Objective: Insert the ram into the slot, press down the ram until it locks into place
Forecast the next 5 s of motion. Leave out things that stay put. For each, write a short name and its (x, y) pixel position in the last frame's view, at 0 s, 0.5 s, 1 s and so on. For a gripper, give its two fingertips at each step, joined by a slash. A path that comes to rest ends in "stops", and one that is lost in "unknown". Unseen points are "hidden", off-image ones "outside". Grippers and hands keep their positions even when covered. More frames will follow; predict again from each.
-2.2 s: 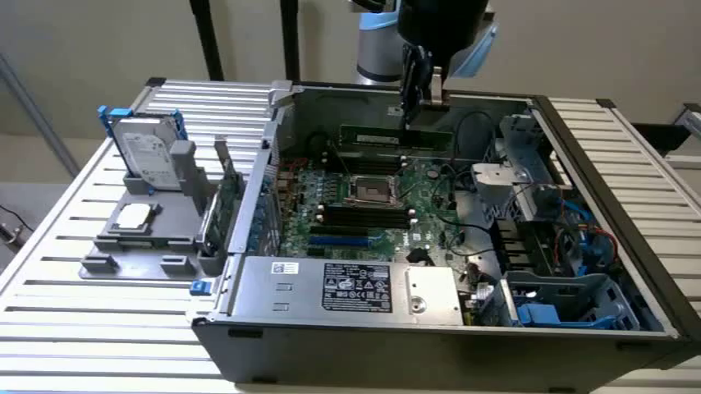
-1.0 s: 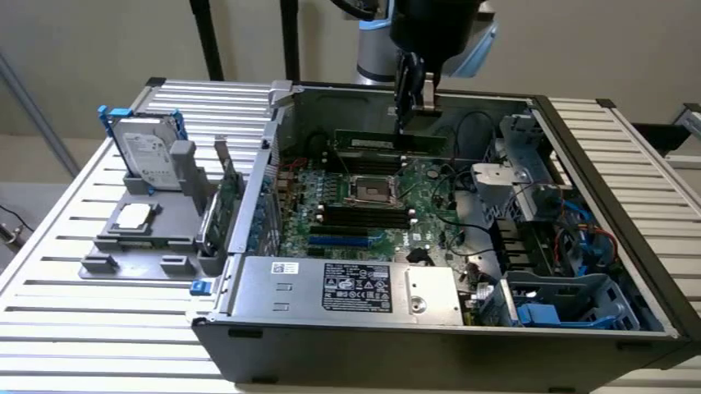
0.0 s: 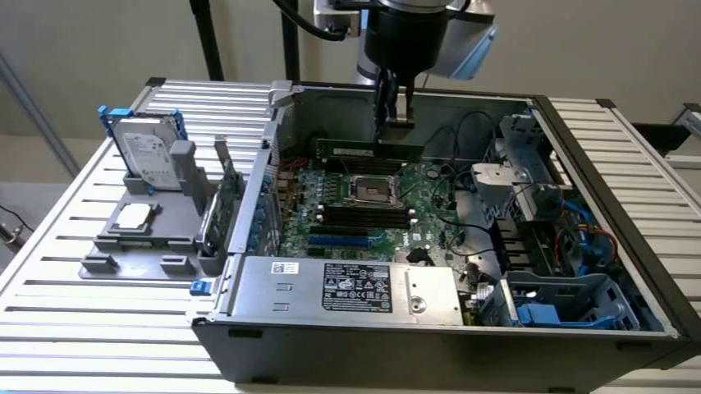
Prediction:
green RAM stick: (370, 151) (371, 152) (373, 154) (374, 157) (374, 162) (373, 168) (372, 173) (372, 178) (371, 182) (370, 187) (370, 192)
gripper: (385, 140)/(385, 142) (385, 143)/(385, 144) (387, 144)/(387, 145) (387, 148)/(387, 150) (386, 153)/(386, 154) (385, 158)/(385, 159) (384, 162)/(384, 164) (383, 167)/(383, 168) (382, 171)/(382, 173) (381, 176)/(381, 177) (380, 180)/(380, 181)

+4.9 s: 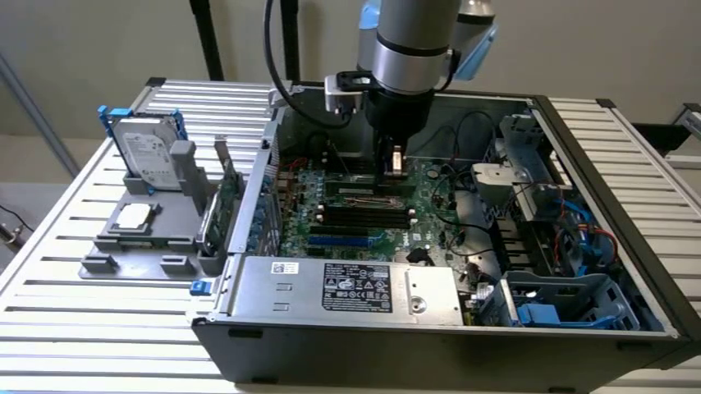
green RAM stick: (370, 190) (370, 195) (369, 200) (368, 203) (368, 206) (367, 207) stops
gripper: (380, 179)/(380, 180) (379, 183)/(379, 185) (378, 187)/(378, 189) (377, 191)/(377, 193) (376, 193)/(377, 195) (376, 194)/(376, 195) stops

